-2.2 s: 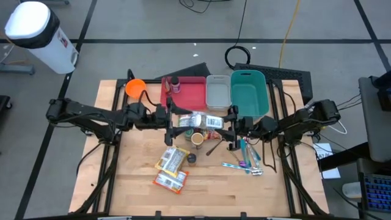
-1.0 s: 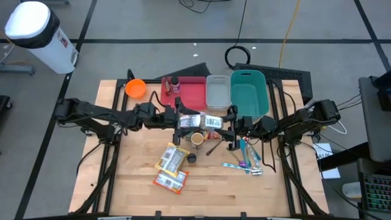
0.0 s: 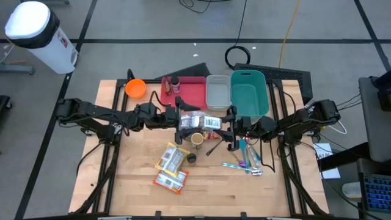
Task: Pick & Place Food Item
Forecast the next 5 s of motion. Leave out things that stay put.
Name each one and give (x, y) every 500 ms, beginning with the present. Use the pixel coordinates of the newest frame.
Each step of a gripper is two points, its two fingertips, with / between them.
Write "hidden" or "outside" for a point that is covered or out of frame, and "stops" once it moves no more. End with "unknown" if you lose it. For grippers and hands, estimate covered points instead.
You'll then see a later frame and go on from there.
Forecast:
white-capped spice bottle: (207, 122) (207, 122) (192, 108) (177, 95) (169, 91) (167, 94) (166, 96) stops
robot's left gripper: (201, 109)/(202, 128) (201, 115)/(201, 125) (188, 96)/(191, 106) (173, 80)/(178, 86) (166, 89)/(171, 94) (163, 93)/(168, 97) (163, 93)/(168, 97) (164, 96)/(170, 100) (163, 95)/(169, 102) (157, 84)/(164, 90) (143, 85)/(149, 91)

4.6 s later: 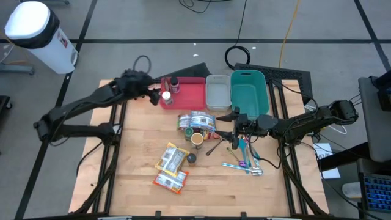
tan-lidded jar: (197, 141) (197, 141) (197, 141) (197, 141) (197, 141) (197, 141) (199, 137) (200, 133) (201, 132) (200, 132) (195, 130)
robot's left gripper: (154, 82)/(161, 88) (144, 88)/(150, 94) (146, 98)/(150, 107) (141, 98)/(144, 106) (146, 100)/(150, 109) (150, 101)/(154, 109) (154, 102)/(158, 109) (171, 111)/(172, 120) (189, 130)/(185, 142) (201, 127)/(200, 140) (202, 130)/(200, 143)
robot's right gripper: (215, 130)/(216, 118) (215, 130)/(216, 118) (214, 132)/(216, 121) (201, 143)/(201, 128) (195, 146)/(196, 131) (196, 145)/(197, 134) (198, 142)/(199, 132) (202, 136)/(203, 124) (202, 136)/(203, 124) (202, 136)/(202, 124) (198, 134)/(198, 122)

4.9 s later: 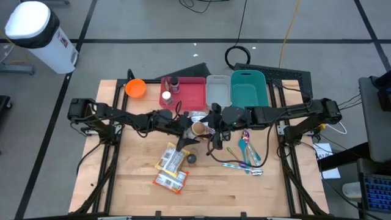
tan-lidded jar: (195, 130) (195, 129) (195, 127) (196, 126) (196, 124) (197, 124) (197, 123) (197, 121) (196, 119) (194, 116) (192, 114)
robot's left gripper: (202, 130)/(200, 142) (202, 131)/(201, 142) (201, 126)/(200, 138) (201, 123)/(200, 135) (201, 123)/(200, 134) (201, 122)/(200, 134) (200, 121)/(201, 133) (201, 119)/(201, 131) (200, 113)/(201, 126) stops
robot's right gripper: (198, 134)/(198, 122) (198, 135)/(199, 122) (213, 132)/(213, 119) (209, 133)/(209, 120) (194, 135)/(195, 118) (188, 131)/(189, 119) (189, 131)/(190, 119) (194, 132)/(196, 117) (196, 128)/(197, 113) (192, 122)/(194, 108) (192, 122)/(194, 110)

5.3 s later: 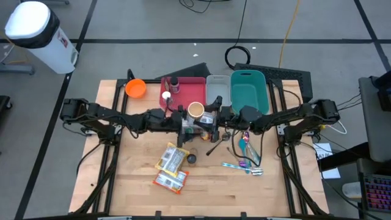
tan-lidded jar: (195, 113) (203, 122) (198, 130) (197, 130) (197, 130) (193, 124) (180, 99) (182, 83) stops
robot's left gripper: (200, 120)/(201, 134) (190, 122)/(190, 134) (192, 114)/(192, 131) (195, 124)/(193, 140) (197, 123)/(194, 140) (195, 119)/(195, 131) (178, 86)/(182, 97) (184, 75)/(189, 84) (183, 77)/(188, 84) (183, 78)/(189, 84) (182, 75)/(188, 82)
robot's right gripper: (195, 120)/(197, 108) (204, 131)/(206, 120) (198, 136)/(199, 125) (196, 137)/(198, 126) (196, 136)/(198, 126) (198, 138)/(200, 124) (210, 135)/(211, 117) stops

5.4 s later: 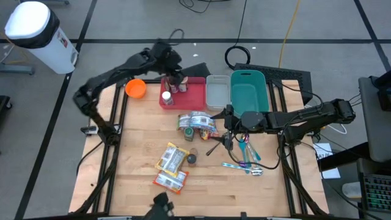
green-capped spice bottle: (189, 134) (189, 134) (189, 134) (189, 134) (189, 134) (189, 134) (189, 133) (186, 120) (182, 104) (178, 89) (177, 87)
robot's left gripper: (182, 69)/(186, 76) (172, 91)/(174, 100) (175, 113)/(176, 121) (183, 121)/(183, 133) (190, 125)/(190, 140) (190, 128)/(191, 140) (191, 128)/(192, 136) (185, 104)/(187, 113) (182, 93)/(184, 102) (177, 81)/(181, 88) (176, 79)/(180, 85)

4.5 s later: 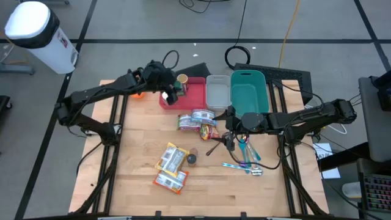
green-capped spice bottle: (178, 89) (177, 87) (175, 89) (174, 93) (174, 95) stops
robot's left gripper: (177, 81)/(181, 88) (176, 79)/(180, 85) (175, 84)/(179, 89) (171, 87)/(175, 92) (171, 87)/(176, 93) (168, 83)/(173, 89) (168, 85)/(171, 89) (167, 93)/(169, 97) (158, 105)/(159, 108) (150, 108)/(151, 111) (147, 108)/(148, 111)

